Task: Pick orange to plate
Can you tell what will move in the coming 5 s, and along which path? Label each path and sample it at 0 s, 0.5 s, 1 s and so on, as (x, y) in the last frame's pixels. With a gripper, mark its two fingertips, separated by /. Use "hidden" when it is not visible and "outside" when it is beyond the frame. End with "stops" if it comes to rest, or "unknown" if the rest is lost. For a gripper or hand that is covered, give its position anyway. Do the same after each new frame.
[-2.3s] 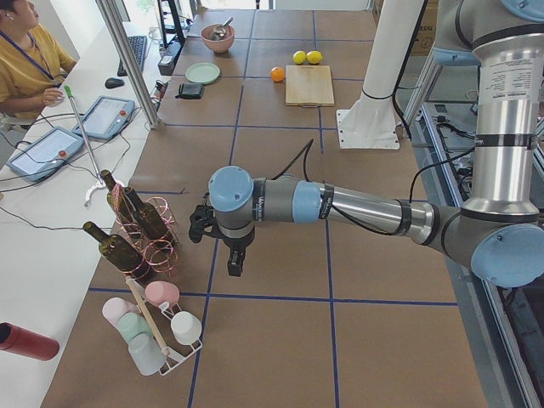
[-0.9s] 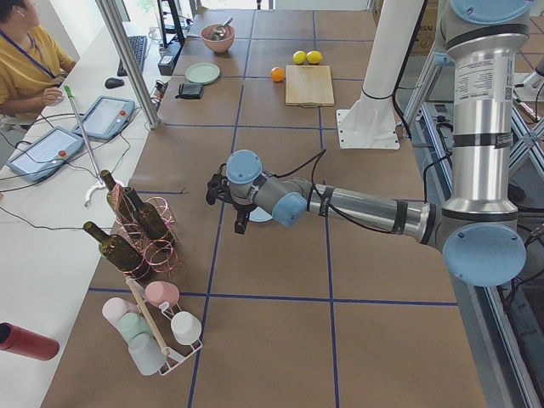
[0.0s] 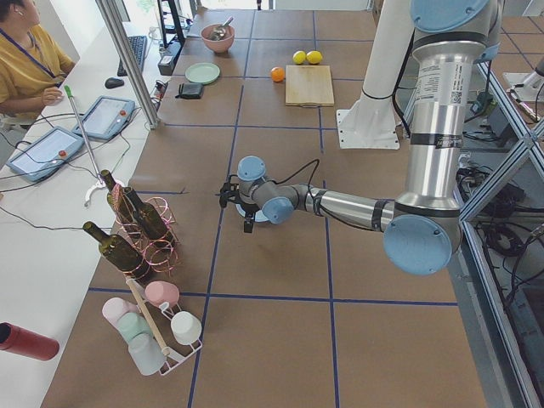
light blue plate: (258, 206) (258, 206) (258, 206) (258, 186) (258, 157) (258, 127) (259, 123) stops
robot's left gripper: (249, 230)/(253, 210) (249, 229)/(253, 211) (251, 227)/(254, 217) (254, 220)/(255, 219) (252, 180)/(252, 179) (257, 139)/(257, 138) (259, 139)/(259, 139) (262, 139)/(262, 139) (262, 137)/(262, 136) (260, 137)/(260, 124) (256, 141)/(256, 126)
robot's right gripper: (260, 9)/(259, 3) (261, 9)/(259, 3) (261, 10)/(260, 4) (261, 10)/(259, 4) (260, 9)/(259, 4) (261, 10)/(259, 4) (261, 11)/(259, 6) (261, 11)/(259, 6) (261, 12)/(259, 7) (260, 25)/(258, 20) (263, 55)/(263, 47)

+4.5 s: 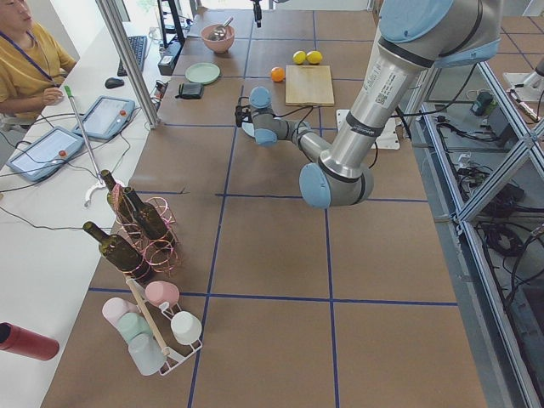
robot's left gripper: (260, 137)/(260, 124) (256, 141)/(256, 126) (254, 142)/(254, 127) (254, 142)/(253, 127) (254, 141)/(253, 126) (254, 140)/(253, 125) (252, 132)/(252, 115) (247, 135)/(246, 116) (243, 140)/(242, 117) stops
robot's right gripper: (260, 25)/(258, 20) (264, 55)/(263, 48) (275, 70)/(274, 61) (278, 75)/(278, 66) (279, 78)/(279, 68) (280, 79)/(279, 71) (271, 83)/(271, 76) (258, 104)/(261, 98) (258, 117)/(262, 110) (261, 122)/(265, 114) (260, 124)/(264, 116)

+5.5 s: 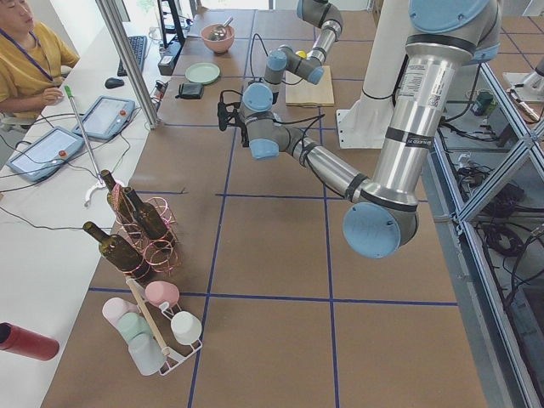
robot's left gripper: (243, 141)/(242, 118) (243, 142)/(242, 119) (244, 143)/(242, 120) (237, 161)/(239, 138) (228, 223)/(240, 201) (218, 283)/(233, 255) (227, 291)/(239, 260) (231, 287)/(241, 256) (233, 290)/(242, 260) stops
robot's right gripper: (261, 125)/(264, 117) (261, 125)/(265, 115) (260, 113)/(264, 104) (254, 69)/(258, 63) (253, 34)/(253, 28) (257, 7)/outside (261, 7)/outside (261, 8)/(259, 1) (263, 8)/(261, 1) stops

